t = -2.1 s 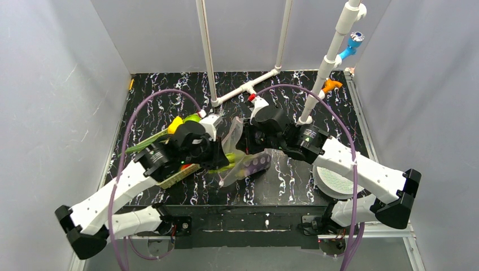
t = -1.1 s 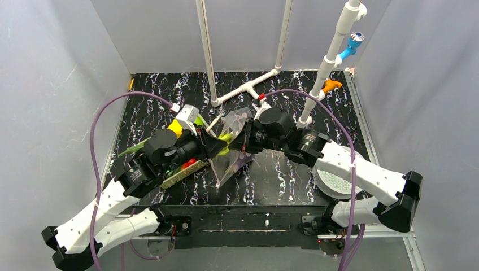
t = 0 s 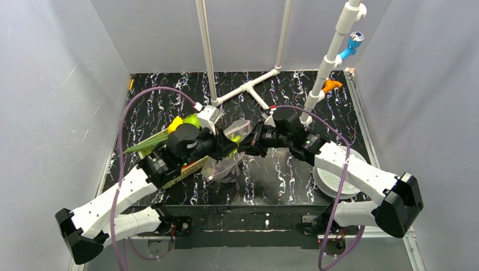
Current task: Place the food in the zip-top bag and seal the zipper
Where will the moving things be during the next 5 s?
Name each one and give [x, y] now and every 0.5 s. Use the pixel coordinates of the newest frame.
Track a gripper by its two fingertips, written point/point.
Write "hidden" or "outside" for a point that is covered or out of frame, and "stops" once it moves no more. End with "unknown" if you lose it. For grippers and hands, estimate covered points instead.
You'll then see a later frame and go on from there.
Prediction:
clear zip-top bag: [228, 152] [231, 151] [235, 151] [240, 151] [248, 150] [254, 147] [256, 147] [257, 149] [258, 151] [261, 150] [268, 142]
leafy green celery stalk: [233, 146] [226, 159] [231, 159] [236, 160] [244, 160] [252, 158] [253, 158] [254, 160] [256, 162] [258, 163] [267, 157]
purple eggplant: [228, 172] [229, 173] [237, 176] [241, 175] [248, 173] [254, 171] [255, 172] [255, 174] [256, 177] [258, 177] [269, 172]
robot's left gripper: [238, 144]/[238, 144] [228, 142]/[242, 151] [205, 135]/[222, 145] [218, 140]/[228, 146] [242, 136]/[242, 136] [246, 142]/[246, 142] [250, 146]/[250, 146] [256, 144]/[256, 144] [258, 135]/[258, 135] [263, 142]/[263, 142] [264, 138]/[264, 138]
robot's right gripper: [233, 149]/[233, 149] [237, 148]/[237, 148] [234, 132]/[234, 132] [240, 136]/[240, 136] [257, 135]/[257, 135] [263, 132]/[263, 132] [257, 137]/[263, 138] [260, 140]/[263, 141] [266, 130]/[269, 130] [261, 134]/[267, 134] [267, 131]/[267, 131]

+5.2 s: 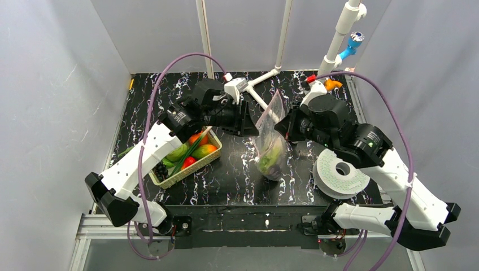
clear zip-top bag: [271, 139] [267, 144] [266, 145] [266, 145] [266, 145] [264, 145] [264, 145] [263, 145] [262, 147] [260, 149] [258, 150]
leafy green celery stalk: [270, 155] [269, 159] [267, 160] [266, 161] [266, 161] [266, 162] [265, 162] [265, 162] [263, 162] [261, 162] [259, 161]
dark grape bunch: [159, 170] [158, 166] [158, 166] [158, 166] [158, 166] [157, 168] [156, 167] [156, 151] [188, 138] [227, 126] [253, 123]
robot's left gripper: [254, 130]/[259, 133] [201, 122]/[222, 132] [164, 143]/[188, 145] [152, 159]/[169, 153] [152, 160]/[164, 155] [155, 163]/[159, 160] [156, 158]/[156, 158] [156, 136]/[157, 136] [218, 114]/[219, 114] [237, 114]/[237, 114] [250, 117]/[250, 117]
robot's right gripper: [276, 126]/[276, 126] [261, 130]/[261, 130] [259, 130]/[259, 130] [262, 133]/[262, 133] [261, 134]/[261, 134] [259, 134]/[259, 134] [258, 135]/[258, 135] [257, 135]/[257, 135] [256, 135]/[256, 135] stops

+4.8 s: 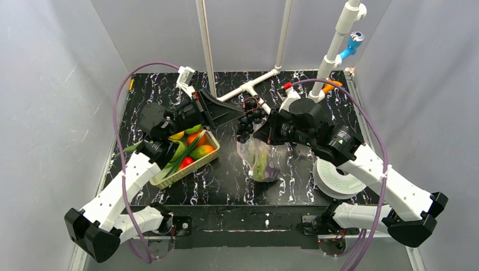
dark grape bunch: [249, 120] [254, 125] [249, 131] [247, 137] [247, 143] stops
yellow pear: [174, 129] hidden [174, 129] [174, 129] [174, 129] hidden hidden hidden [174, 129] [174, 129] [197, 119]
robot's left gripper: [243, 114]/[243, 114] [251, 119]/[251, 119] [246, 127]/[246, 128] [243, 131]/[244, 131] [231, 123]/[241, 131] [191, 120]/[211, 129] [170, 133]/[193, 134] [163, 126]/[183, 118] [165, 131]/[182, 124] [167, 131]/[180, 125] [190, 114]/[202, 112]

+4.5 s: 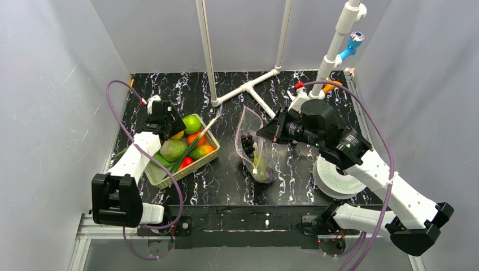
yellow pear: [174, 129] [199, 118] [224, 109] [241, 133] [246, 139] [246, 135] [246, 130] [248, 137] [254, 152] stops
robot's left gripper: [168, 132]/[181, 126] [179, 119]/[191, 116] [224, 109]/[227, 112] [241, 131]/[245, 141] [241, 136]/[249, 143] [240, 134]/[249, 141] [243, 126]/[250, 134] [243, 123]/[252, 136] [235, 124]/[246, 137] [190, 127]/[213, 135] [160, 146]/[182, 140]

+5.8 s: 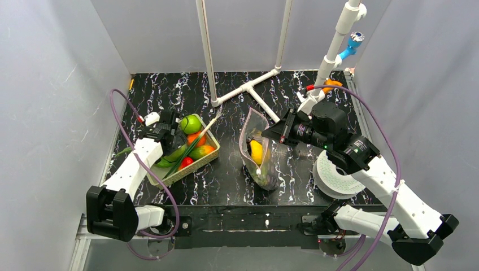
pale green cabbage: [173, 150] [173, 150] [174, 150] [171, 149] [175, 139] [210, 118] [246, 123] [249, 136] [253, 149] [253, 154] [253, 155]
robot's left gripper: [161, 156]/[180, 144] [161, 155]/[177, 140] [166, 156]/[179, 140] [168, 155]/[176, 143] [158, 144]/[167, 133] [211, 103]/[213, 100] [241, 128]/[242, 133] [240, 133]/[246, 137] [239, 136]/[250, 143] [238, 132]/[251, 140] [235, 136]/[244, 142]

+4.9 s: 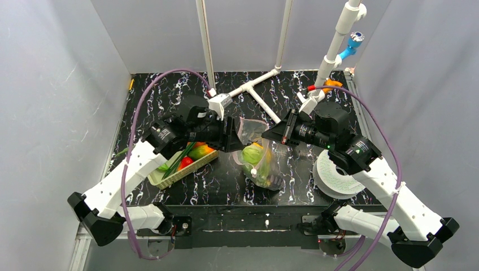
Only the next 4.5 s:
robot's left gripper: [236, 143]/[244, 147] [244, 144]/[244, 144] [246, 140]/[246, 140] [235, 133]/[245, 139] [184, 123]/[207, 127] [180, 140]/[203, 139] [181, 125]/[202, 119] [182, 123]/[202, 122] [185, 122]/[200, 121] [181, 117]/[197, 116]

